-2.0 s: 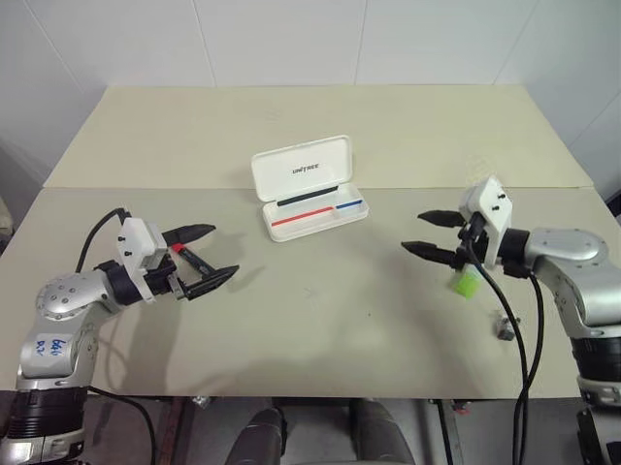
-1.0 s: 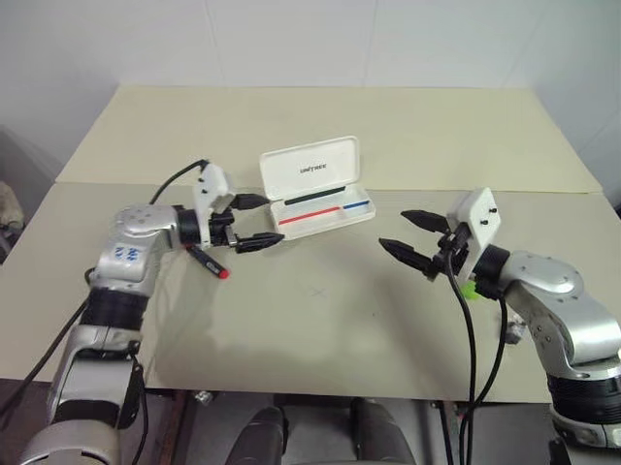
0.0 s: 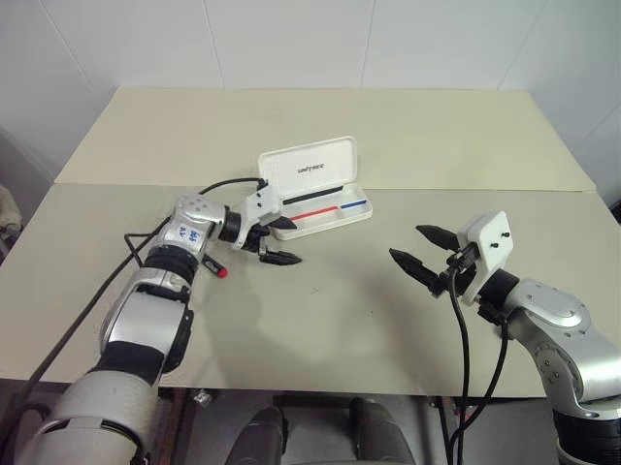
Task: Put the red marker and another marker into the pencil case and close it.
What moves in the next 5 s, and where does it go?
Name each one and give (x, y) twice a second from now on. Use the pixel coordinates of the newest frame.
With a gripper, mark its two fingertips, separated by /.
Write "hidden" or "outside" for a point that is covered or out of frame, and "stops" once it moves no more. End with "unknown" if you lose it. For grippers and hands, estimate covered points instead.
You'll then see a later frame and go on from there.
white pencil case: (315, 188) (316, 188) (321, 198) (335, 239) (343, 256) (344, 256) (345, 256) (343, 255) stops
left gripper: (297, 228)/(302, 260) (296, 230)/(300, 241) (294, 240)/(297, 248) (298, 282)/(299, 290) (306, 294)/(305, 310) (316, 285)/(311, 322) (333, 283)/(329, 334) (310, 250)/(320, 300) (249, 211)/(268, 254) (211, 231)/(212, 271) (208, 252)/(205, 275)
right gripper: (416, 227)/(389, 249) (425, 239)/(402, 266) (433, 241)/(411, 271) (436, 238)/(415, 269) (436, 240)/(416, 271) (436, 243)/(416, 273) (435, 241)/(416, 272) (428, 237)/(412, 270) (419, 234)/(406, 268) (413, 230)/(402, 263) (418, 242)/(406, 275)

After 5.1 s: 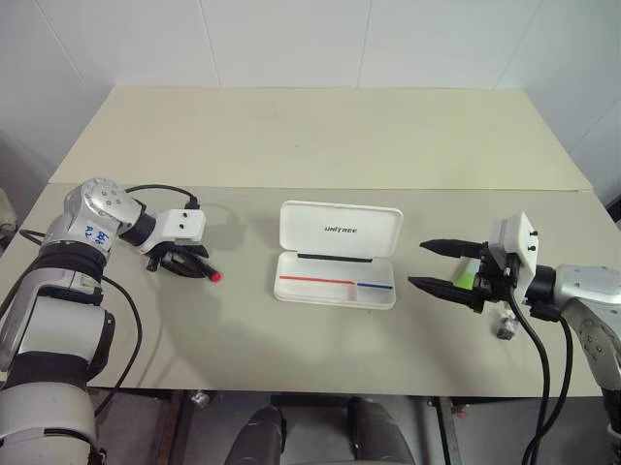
red and black marker: (193, 261) (200, 246) (243, 194) (336, 217) (338, 257) (347, 263) (349, 270) (349, 264) stops
green highlighter: (473, 269) (473, 269) (473, 269) (473, 269) (473, 269) (473, 269) (473, 269) (473, 269) (471, 268) (476, 268) (502, 278)
left gripper: (209, 257)/(206, 275) (213, 240)/(213, 252) (256, 183)/(259, 199) (348, 205)/(351, 222) (349, 250)/(349, 263) (363, 245)/(356, 270) (362, 240)/(355, 284) (335, 246)/(331, 297) (312, 245)/(307, 298) (305, 238)/(302, 290) (306, 232)/(304, 286)
right gripper: (419, 245)/(408, 278) (426, 245)/(415, 280) (433, 242)/(421, 277) (440, 237)/(427, 275) (441, 242)/(423, 277) (444, 245)/(424, 279) (455, 242)/(432, 271) (496, 236)/(460, 249) (500, 245)/(462, 251) (495, 251)/(458, 254) (507, 258)/(485, 261)

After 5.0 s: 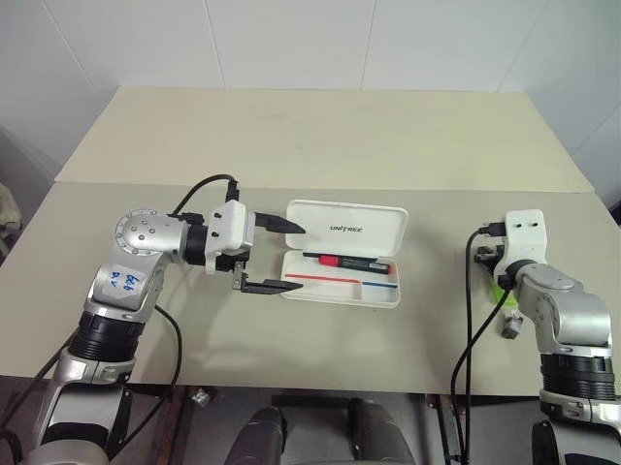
white pencil case: (343, 254) (343, 254) (335, 253) stops
green highlighter: (502, 278) (501, 277) (472, 209) (407, 179) (336, 260) (316, 278) (317, 274) (314, 281) (315, 285) stops
left gripper: (306, 232)/(304, 286) (304, 229)/(302, 281) (303, 229)/(302, 281) (293, 231)/(292, 285) (267, 244)/(267, 297) (239, 250)/(243, 302) (241, 249)/(247, 302) (241, 245)/(248, 298) (243, 240)/(249, 293) (247, 238)/(254, 292) (254, 238)/(261, 292)
right gripper: (507, 258)/(485, 261) (506, 257)/(484, 260) (466, 173)/(444, 179) (381, 134)/(366, 151) (292, 231)/(288, 251) (279, 264)/(273, 282) (283, 262)/(278, 279) (277, 267)/(272, 285) (278, 268)/(272, 291) (293, 261)/(286, 303) (368, 262)/(363, 308)

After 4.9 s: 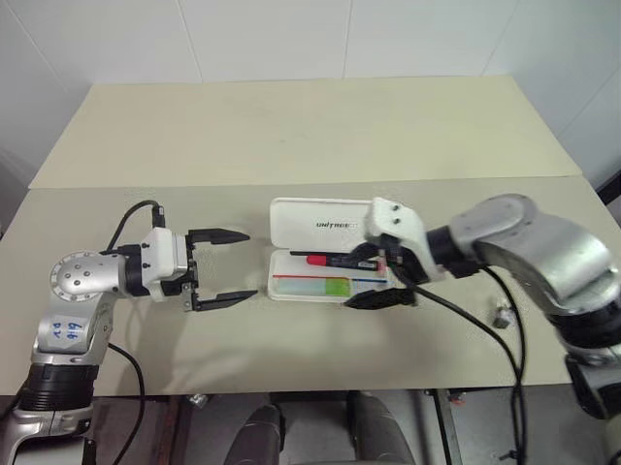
small wrapped dark eraser: (503, 317) (511, 324) (507, 319) (507, 319) (507, 319) (499, 308) (498, 308) (501, 309) (499, 307) (480, 289) (395, 255)
left gripper: (250, 237)/(258, 292) (268, 243)/(275, 295) (272, 250)/(278, 301) (273, 246)/(281, 297) (273, 244)/(282, 295) (272, 243)/(282, 295) (273, 238)/(282, 291) (277, 239)/(285, 292) (278, 238)/(286, 290) (274, 241)/(282, 294) (275, 235)/(282, 288)
right gripper: (347, 258)/(343, 304) (450, 280)/(442, 322) (488, 287)/(486, 330) (499, 294)/(513, 341) (486, 292)/(512, 336) (480, 304)/(483, 313) (474, 298)/(475, 305) (489, 279)/(496, 318) (489, 294)/(498, 325) (476, 283)/(476, 294) (393, 248)/(391, 262)

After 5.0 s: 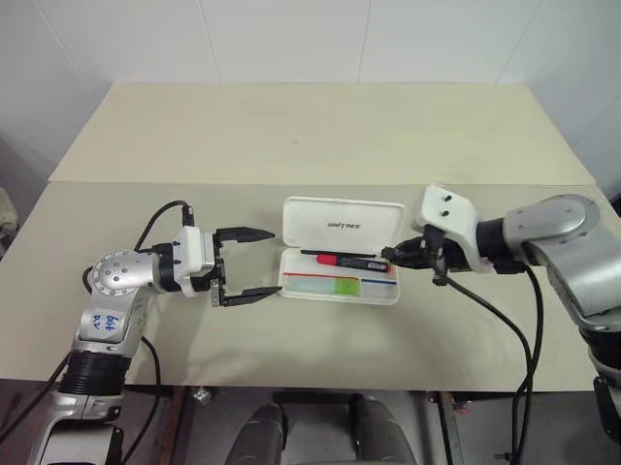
white pencil case: (339, 251) (339, 251) (339, 251) (339, 251) (339, 251) (339, 251) (339, 251) (335, 260) (334, 265) (333, 272) (332, 273)
small wrapped dark eraser: (395, 255) (376, 283) (376, 283) (375, 287) (375, 287) (375, 287) (376, 288) (372, 286) (371, 285) (371, 285) hidden
left gripper: (275, 235)/(282, 288) (277, 241)/(278, 295) (263, 237)/(267, 291) (252, 232)/(258, 287) (255, 212)/(258, 249) (257, 192)/(259, 211) (267, 176)/(267, 180) (292, 209)/(292, 213) (304, 227)/(303, 231) (313, 247)/(312, 251) (310, 258)/(308, 261)
right gripper: (393, 248)/(391, 262) (374, 276)/(371, 289) (375, 276)/(372, 289) (375, 270)/(372, 294) (398, 245)/(388, 276) (421, 219)/(404, 259) (446, 208)/(425, 255) (465, 221)/(448, 267) (470, 229)/(462, 280) (466, 216)/(463, 269) (452, 234)/(453, 288)

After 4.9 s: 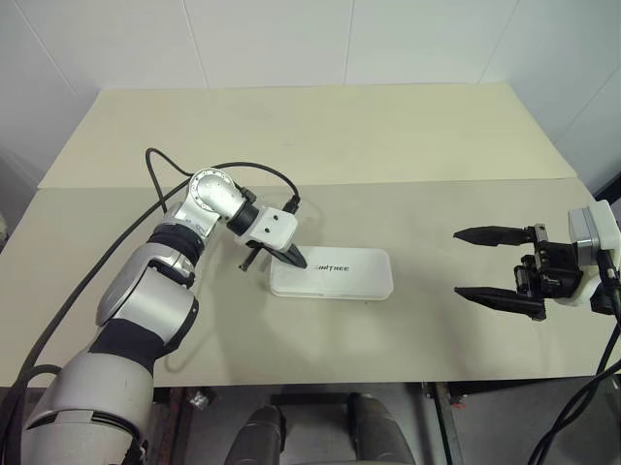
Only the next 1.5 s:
left gripper: (307, 264)/(305, 267) (322, 234)/(321, 237) (288, 218)/(288, 240) (253, 212)/(254, 258)
right gripper: (453, 235)/(454, 290) (449, 230)/(449, 283) (454, 222)/(453, 273) (462, 216)/(458, 264)

